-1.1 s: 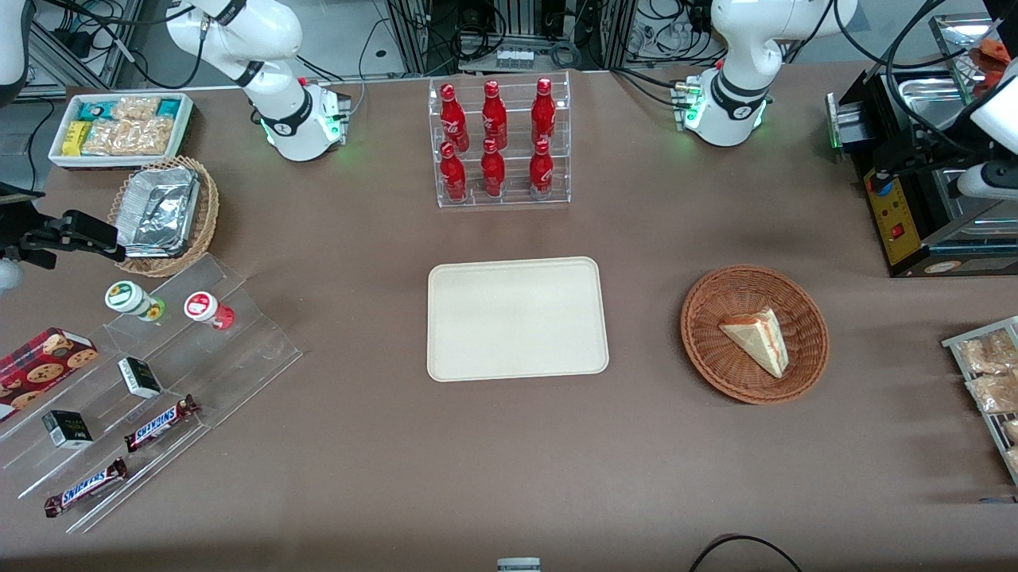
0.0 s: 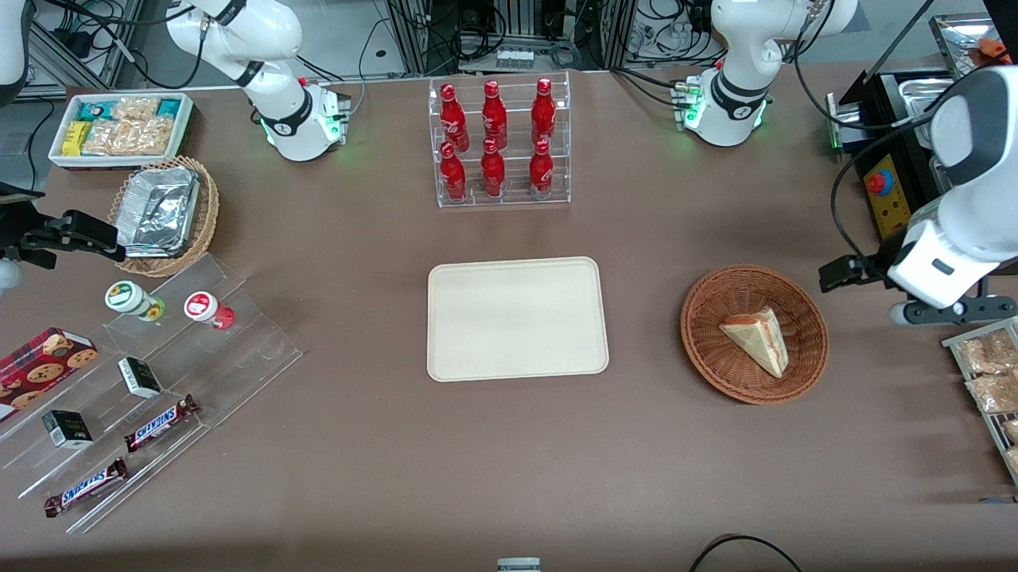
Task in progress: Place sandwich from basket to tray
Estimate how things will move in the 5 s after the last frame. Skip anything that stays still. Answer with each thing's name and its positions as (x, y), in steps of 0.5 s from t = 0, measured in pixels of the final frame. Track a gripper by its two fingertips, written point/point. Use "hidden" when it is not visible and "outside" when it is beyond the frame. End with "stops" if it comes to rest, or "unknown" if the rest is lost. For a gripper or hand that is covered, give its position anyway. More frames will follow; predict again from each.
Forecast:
triangular sandwich: (759, 340) (759, 340) (759, 340) (759, 340) (759, 340) (759, 340) (759, 340) (764, 328) (709, 313) (612, 309) (548, 307)
gripper: (824, 287)/(882, 283) (799, 314)/(847, 299) (768, 332)/(807, 309) (758, 333)/(792, 309) (753, 335)/(786, 311) (748, 336)/(781, 313) (753, 334)/(770, 321) (764, 320)/(772, 314) (712, 294)/(720, 291) (603, 274)/(611, 273) (530, 279)/(537, 279)

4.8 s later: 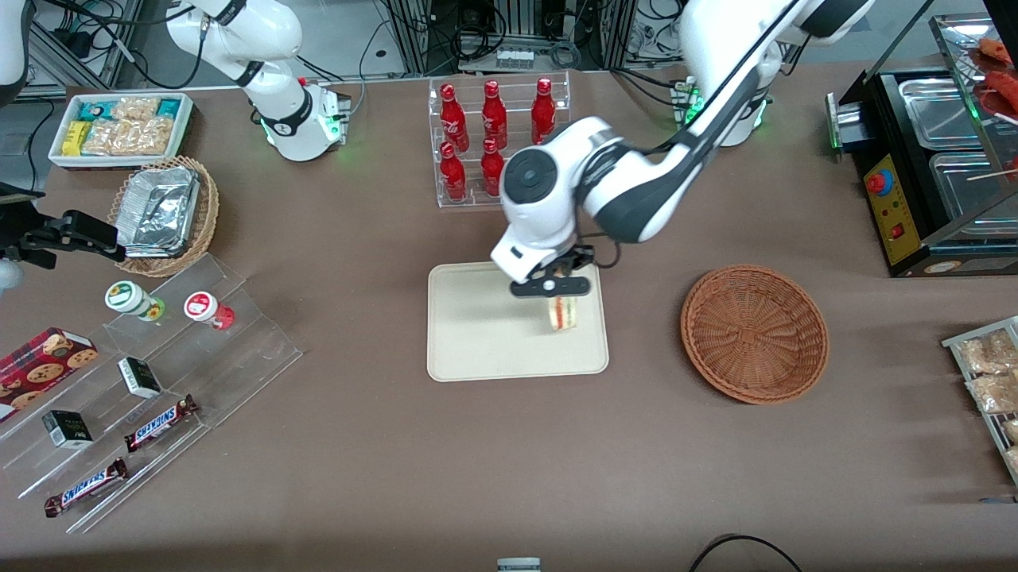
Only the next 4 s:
triangular sandwich: (562, 305) (529, 310) (517, 311) stops
gripper: (554, 273)/(561, 273) (514, 286)/(520, 286) (511, 289)/(525, 289) (500, 293)/(543, 291) (575, 302)/(627, 285) (664, 298)/(719, 274) (753, 251)/(816, 234) (826, 200)/(893, 193) (845, 190)/(913, 190)

